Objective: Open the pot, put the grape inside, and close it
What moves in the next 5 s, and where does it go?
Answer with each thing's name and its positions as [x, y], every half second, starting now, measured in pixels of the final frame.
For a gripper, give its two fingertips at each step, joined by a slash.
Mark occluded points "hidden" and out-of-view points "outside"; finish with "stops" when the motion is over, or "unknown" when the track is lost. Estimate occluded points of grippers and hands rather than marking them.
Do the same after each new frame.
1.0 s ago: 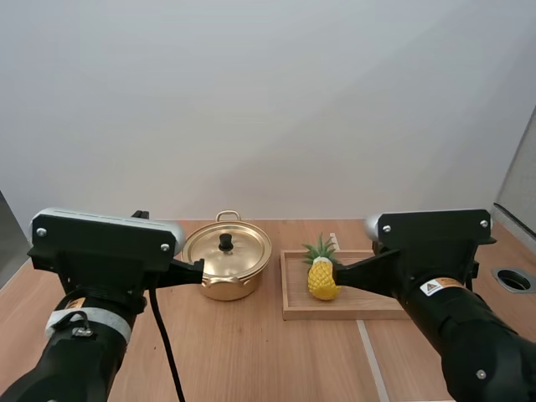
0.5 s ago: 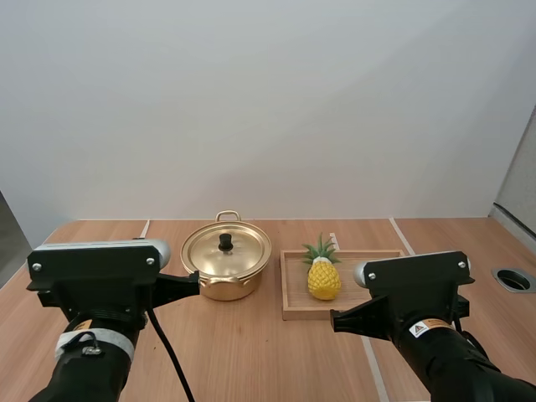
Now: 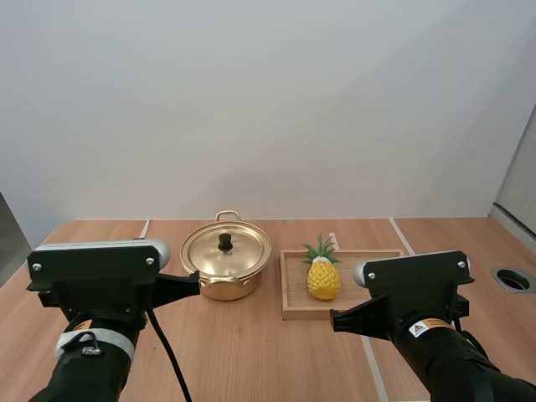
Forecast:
robot's left gripper: [139, 245]/[140, 245] [146, 246]/[147, 246] [152, 247]/[152, 247] [152, 245]/[153, 245] [146, 236]/[146, 236] [146, 235]/[147, 235] [147, 234]/[147, 235] [148, 236]/[149, 236] [166, 282]/[167, 283] stops
robot's right gripper: [375, 286]/[375, 286] [369, 298]/[369, 298] [369, 298]/[369, 298] [375, 289]/[375, 289] [379, 270]/[379, 270] [379, 270]/[379, 270] [376, 289]/[376, 289] [370, 293]/[370, 293] [368, 293]/[368, 293] [374, 296]/[374, 296] [386, 297]/[386, 297]

